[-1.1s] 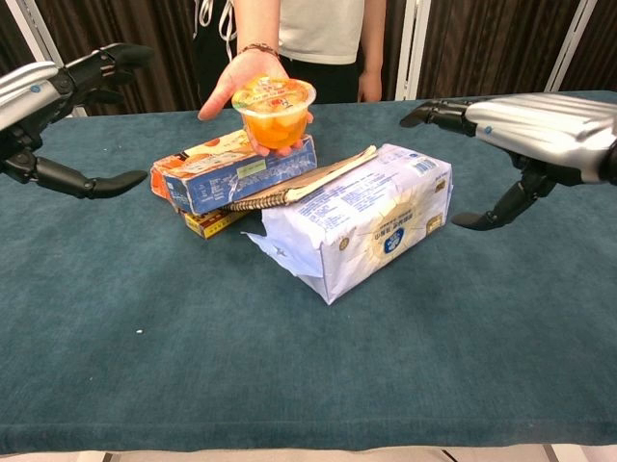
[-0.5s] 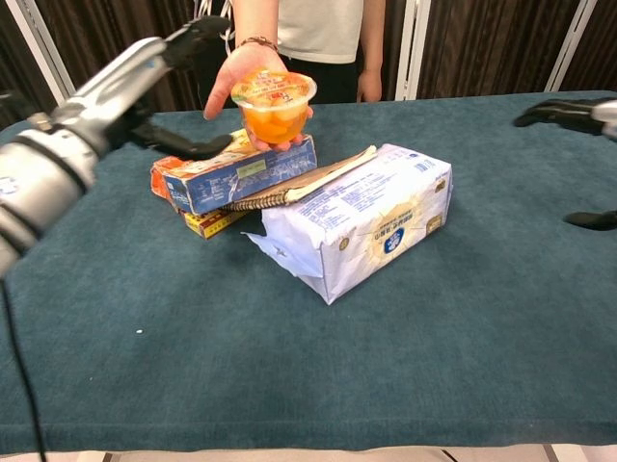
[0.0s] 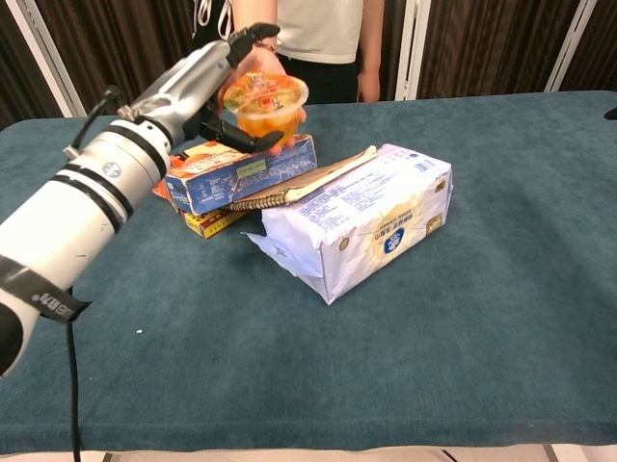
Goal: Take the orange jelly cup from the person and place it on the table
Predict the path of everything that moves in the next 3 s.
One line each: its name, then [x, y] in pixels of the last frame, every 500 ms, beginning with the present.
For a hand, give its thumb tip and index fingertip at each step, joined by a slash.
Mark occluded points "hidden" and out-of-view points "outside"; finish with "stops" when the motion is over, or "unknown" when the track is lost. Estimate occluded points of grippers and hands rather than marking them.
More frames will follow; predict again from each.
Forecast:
orange jelly cup: [267, 109] [269, 113] [263, 53] [152, 0] [35, 168] [40, 269] [42, 267]
left robot hand: [282, 135]/[280, 30] [285, 140]/[288, 79] [282, 85]/[286, 27] [174, 13]/[172, 0] [48, 195]/[51, 151] [48, 296]/[60, 240] outside
human hand on the left: [213, 115]/[257, 151] [214, 117]/[260, 155] [206, 114]/[260, 140] [201, 118]/[251, 151] [198, 115]/[248, 151] [188, 113]/[238, 150] [180, 115]/[229, 153]

